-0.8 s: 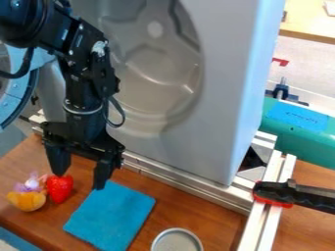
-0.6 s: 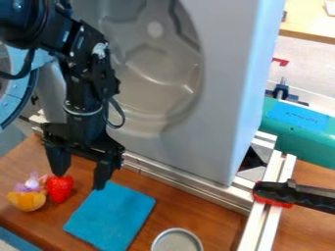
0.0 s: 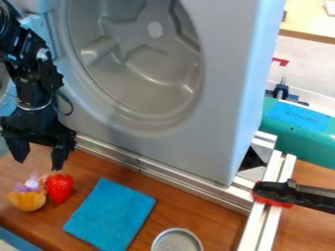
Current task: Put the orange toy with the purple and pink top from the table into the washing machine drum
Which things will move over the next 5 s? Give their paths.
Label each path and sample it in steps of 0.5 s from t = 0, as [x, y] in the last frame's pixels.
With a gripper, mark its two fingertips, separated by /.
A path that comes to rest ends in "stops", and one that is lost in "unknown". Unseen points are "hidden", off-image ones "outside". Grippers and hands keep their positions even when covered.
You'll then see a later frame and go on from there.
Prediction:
orange plush toy with purple and pink top: [28, 193] [28, 193] [28, 193] [29, 194] [27, 197] [25, 198] [24, 185] [38, 146] [104, 81] [141, 75] [145, 83]
black robot gripper: [20, 162]/[57, 170] [0, 176]/[22, 185] [0, 181]/[2, 190] [0, 188]/[14, 199] [0, 199]/[18, 212] [3, 208]/[17, 214] [3, 200]/[13, 201] [13, 161]/[20, 162] [78, 99]/[86, 101] [121, 91]/[129, 94] [124, 103]/[136, 107]

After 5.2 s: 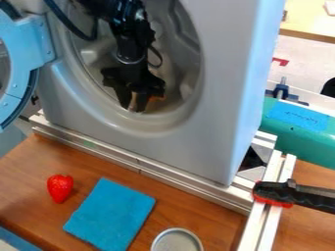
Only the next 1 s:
black robot gripper: [125, 108]/[139, 112] [90, 96]/[123, 104] [17, 124]/[58, 135]

